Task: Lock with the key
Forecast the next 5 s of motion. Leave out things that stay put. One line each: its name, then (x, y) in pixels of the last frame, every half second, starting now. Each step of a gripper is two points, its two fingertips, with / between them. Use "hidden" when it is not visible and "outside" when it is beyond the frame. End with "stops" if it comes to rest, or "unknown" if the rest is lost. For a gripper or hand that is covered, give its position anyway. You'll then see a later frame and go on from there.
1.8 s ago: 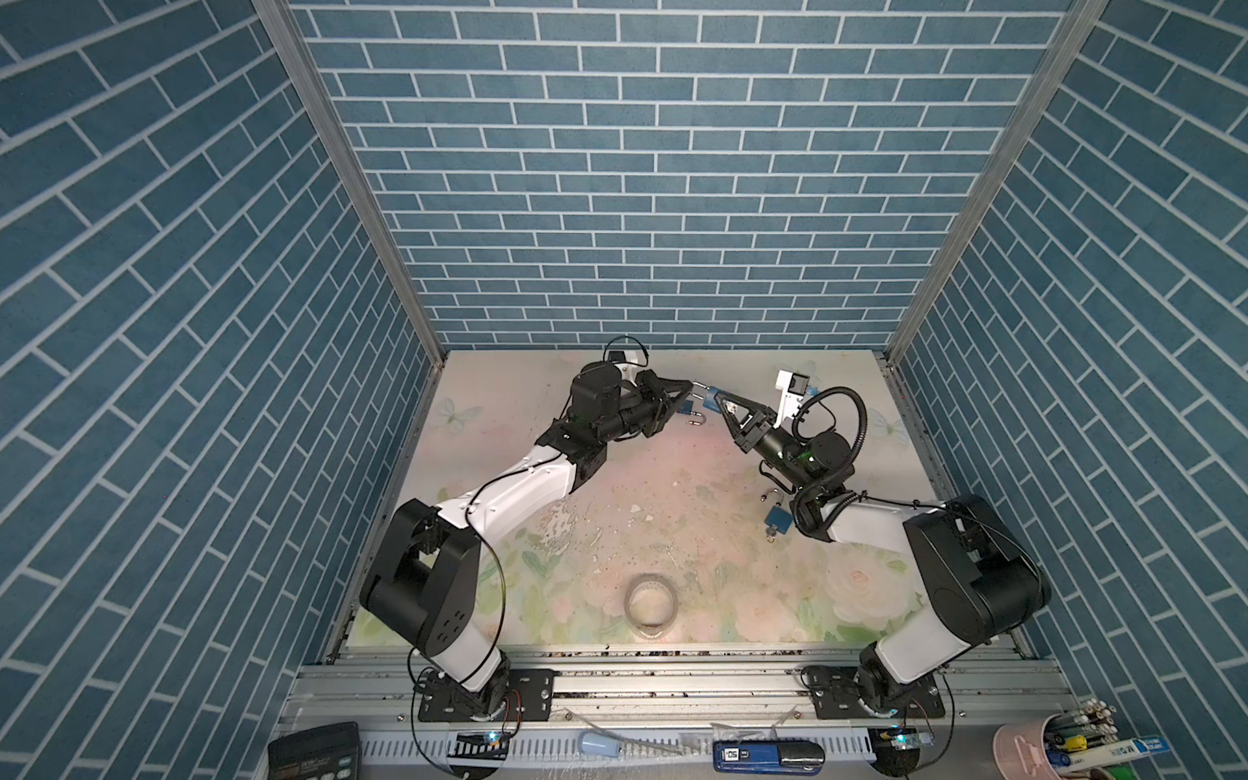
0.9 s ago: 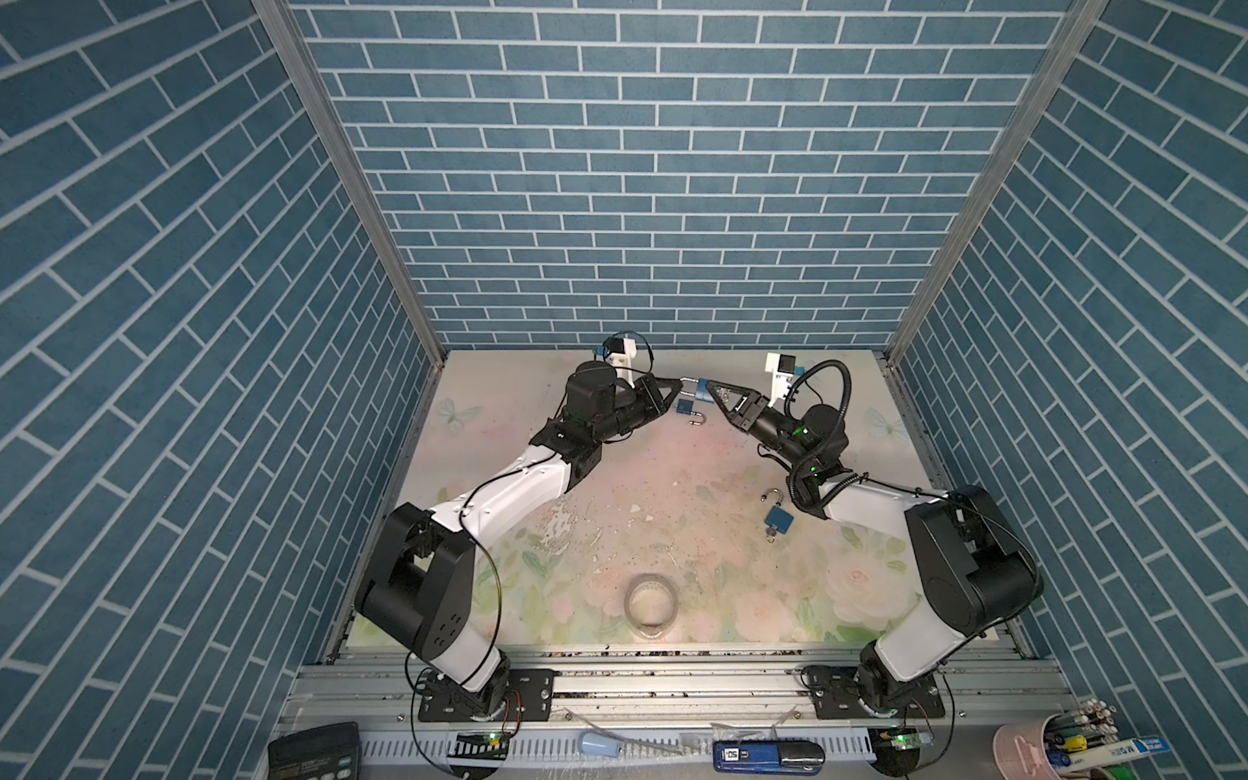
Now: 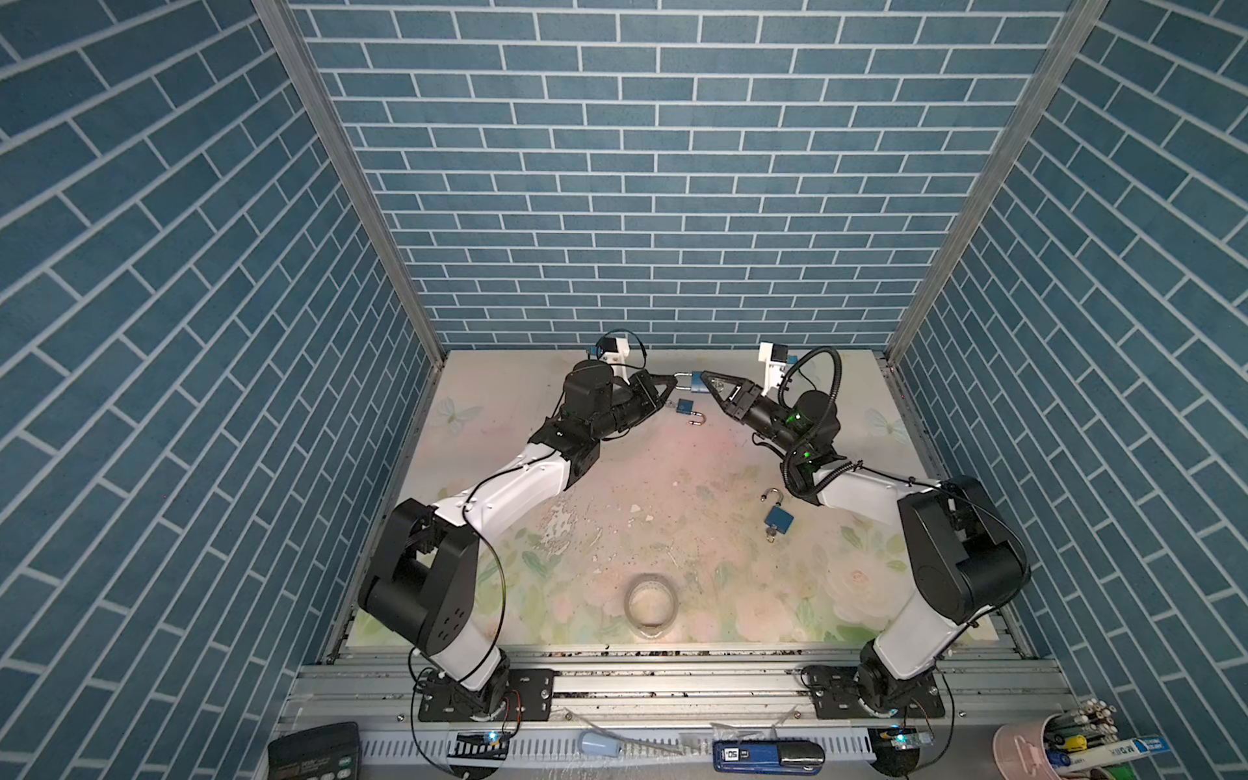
blue padlock: (692, 382) (692, 382) (694, 378) (697, 370) (700, 361) (704, 358) (706, 357) hidden (694, 411) stops
robot's left gripper: (678, 383)/(679, 382) (679, 385)/(680, 384) (680, 382)/(682, 380) (687, 365)/(688, 364) (688, 362)/(690, 361) (695, 357)/(697, 356) (714, 381)/(716, 380) (772, 436)/(772, 436) (730, 430)/(730, 430) (698, 444)/(704, 443) (691, 431)/(702, 426)
robot's right gripper: (701, 375)/(702, 377) (701, 377)/(702, 379) (700, 374)/(702, 375) (707, 360)/(707, 361) (707, 356)/(707, 357) (713, 351)/(713, 352) (709, 345)/(709, 346) (665, 403)/(666, 404) (675, 399)/(676, 400) (683, 387)/(684, 388) (687, 386)/(688, 387)

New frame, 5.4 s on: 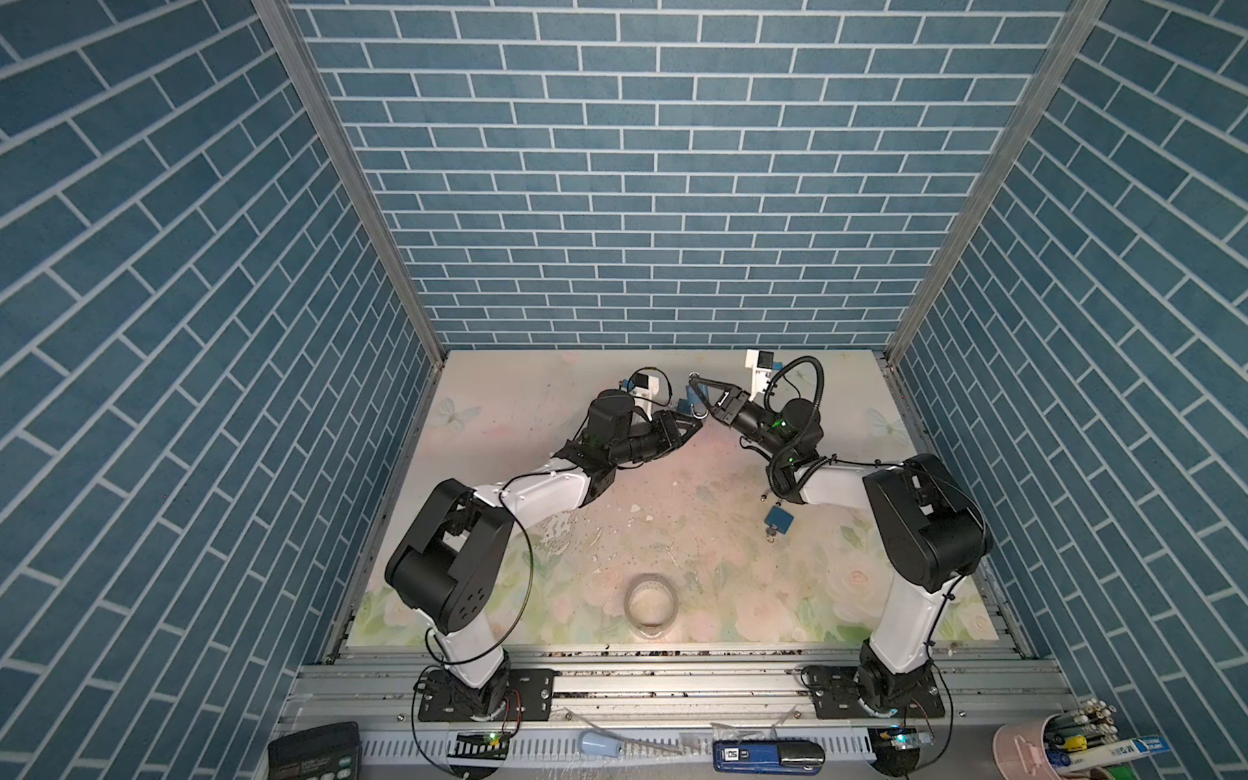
blue padlock: (696, 402) (695, 401) (694, 400) (694, 400) (695, 399) (698, 397) (701, 395) (698, 400) (686, 415) (692, 431) (690, 443)
small silver key: (690, 382) (689, 382) (688, 382) (688, 382) (689, 382) (692, 379) (695, 377) (694, 382) (690, 398) (700, 414) (700, 425)
robot's left gripper: (693, 428)/(701, 423) (690, 427)/(696, 422) (695, 414)/(699, 410) (694, 417)/(699, 412) (689, 425)/(697, 418) (696, 414)/(701, 410) (702, 405)/(704, 404) (701, 413)/(703, 412) (684, 427)/(686, 426) (685, 444)/(687, 444) (684, 452)/(686, 452)
robot's right gripper: (691, 380)/(692, 381) (692, 380)/(692, 381) (691, 382)/(691, 383) (690, 383)/(691, 385) (690, 382)/(691, 383) (690, 380)/(691, 381) (695, 376)/(695, 377) (699, 382)/(699, 384) (715, 377)/(717, 379) (715, 406)/(718, 408) (712, 411)/(714, 412)

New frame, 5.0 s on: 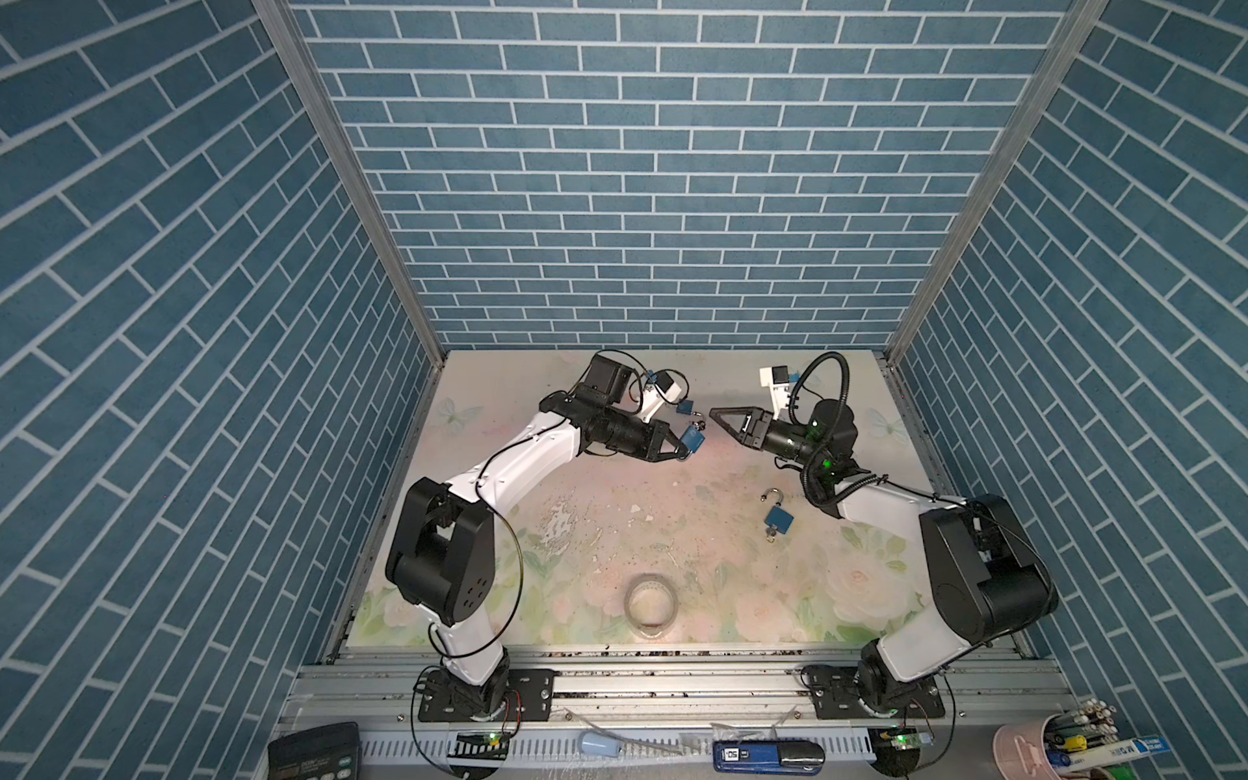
blue padlock: (690, 443) (690, 441) (692, 438) (694, 436) (697, 434) (698, 429) (683, 420) (663, 416) (670, 426) (681, 434) (687, 439)
small silver key: (700, 425) (698, 421) (700, 419) (702, 418) (705, 417) (708, 414) (692, 406) (673, 401) (684, 413) (698, 426) (705, 433)
robot's left gripper: (684, 452)/(686, 452) (685, 450)/(686, 450) (686, 447)/(688, 447) (689, 444)/(690, 445) (687, 443)/(689, 443) (693, 436)/(695, 435) (665, 422)/(667, 421) (660, 425)/(662, 424) (659, 433)/(660, 433) (674, 434)/(676, 435) (677, 443)/(678, 445)

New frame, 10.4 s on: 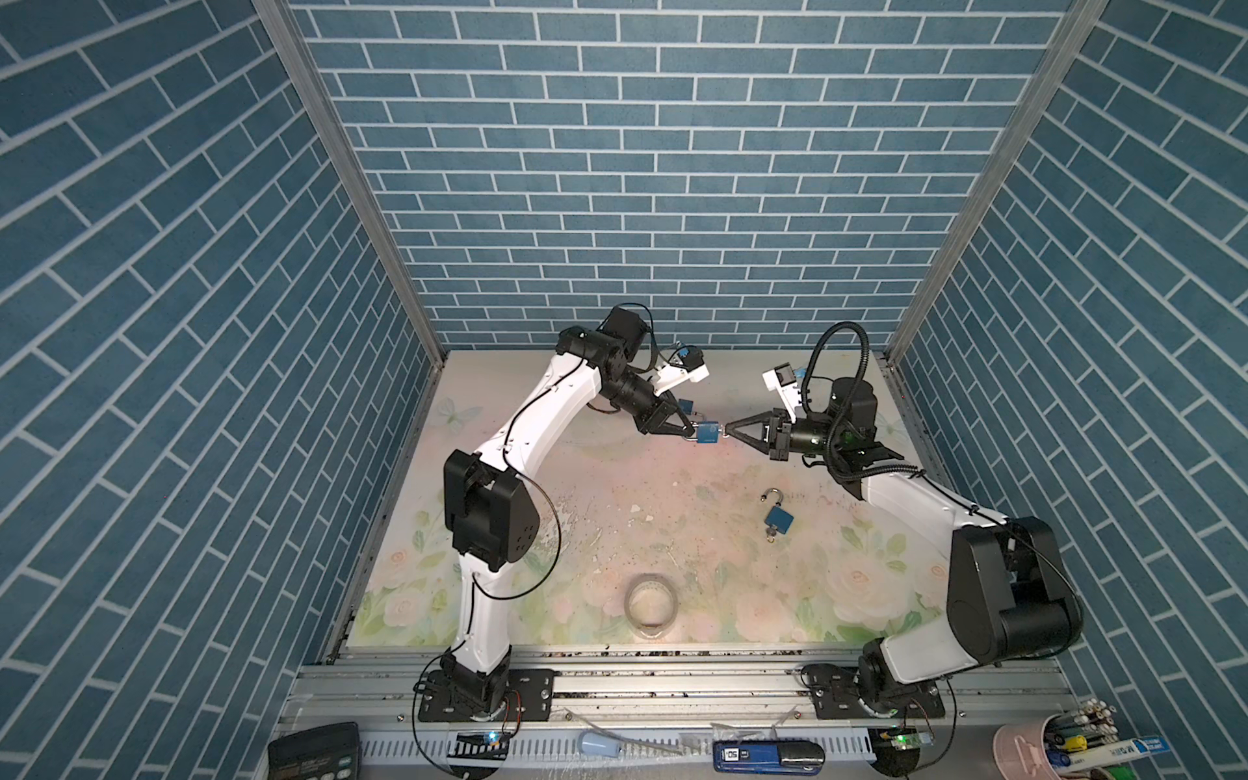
robot's left gripper: (689, 430)/(689, 432) (689, 428)/(690, 430) (680, 427)/(681, 428) (673, 426)/(674, 427) (677, 427)/(678, 428) (679, 426)/(680, 427) (679, 425)/(680, 426) (676, 424)/(677, 425) (679, 422)/(680, 423) (680, 423)/(681, 424) (660, 419)/(661, 420)
robot's right gripper: (729, 426)/(729, 426) (729, 425)/(729, 424) (725, 425)/(725, 425) (724, 425)/(725, 423) (716, 423)/(717, 420) (708, 424)/(709, 421) (705, 424)/(706, 422) (704, 423)/(704, 423) (715, 422)/(715, 421) (717, 423)/(717, 423) (736, 423)/(736, 423)

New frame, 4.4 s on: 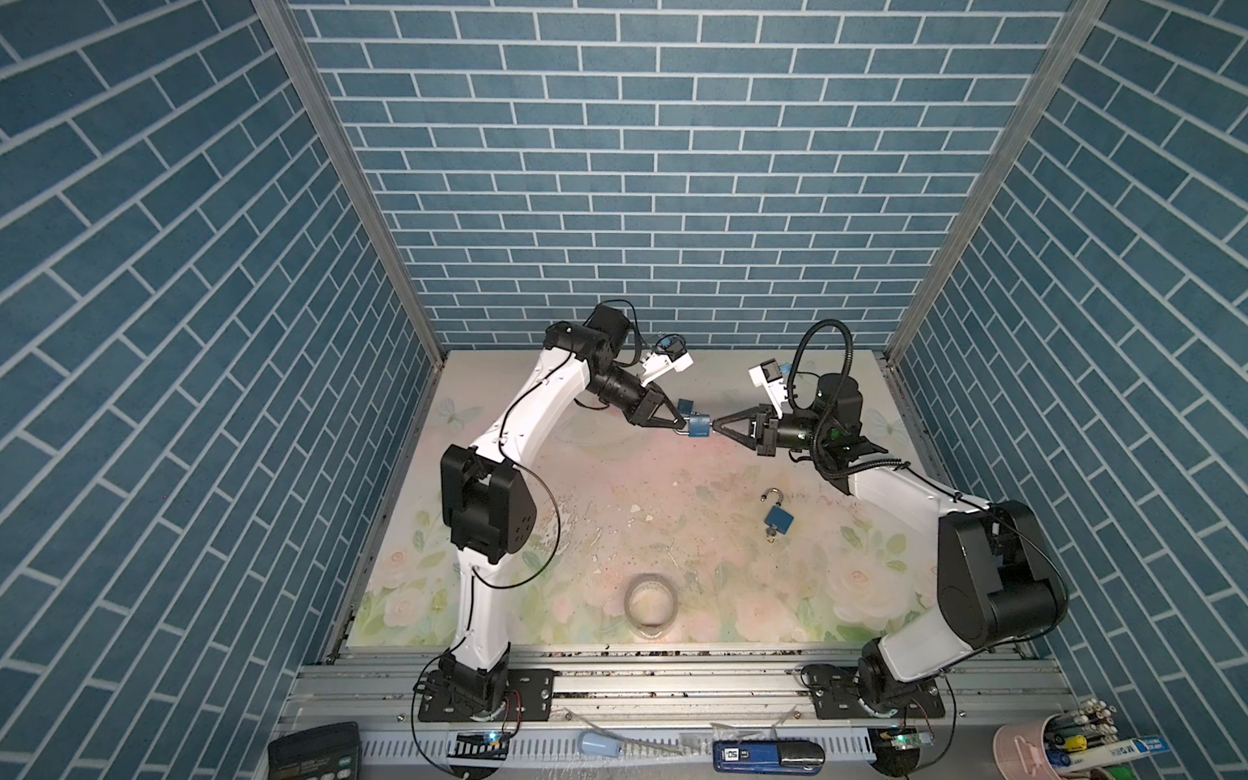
blue padlock: (694, 425) (686, 427) (664, 422) (647, 440) (638, 452) (631, 457) (625, 458) (620, 461) stops
small silver key: (712, 423) (716, 425) (732, 423) (740, 432) (743, 454) (735, 451) (721, 444) (709, 442) (698, 441) (670, 435) (632, 439)
robot's left gripper: (680, 423)/(681, 424) (675, 423)/(676, 424) (651, 417)/(652, 418) (641, 444)/(642, 445) (631, 450)/(632, 451) (626, 454)/(627, 454) (617, 456)/(619, 456) (612, 459)/(614, 459) (602, 458)/(611, 459) (573, 443)/(585, 441) (558, 413)/(572, 408)
robot's right gripper: (716, 423)/(717, 423) (723, 425)/(723, 425) (741, 423)/(741, 423) (750, 433)/(750, 433) (752, 455)/(752, 455) (742, 455)/(743, 455) (727, 447)/(728, 447) (710, 443)/(711, 443) (702, 441)/(703, 441) (678, 433)/(678, 433) (636, 436)/(636, 436)

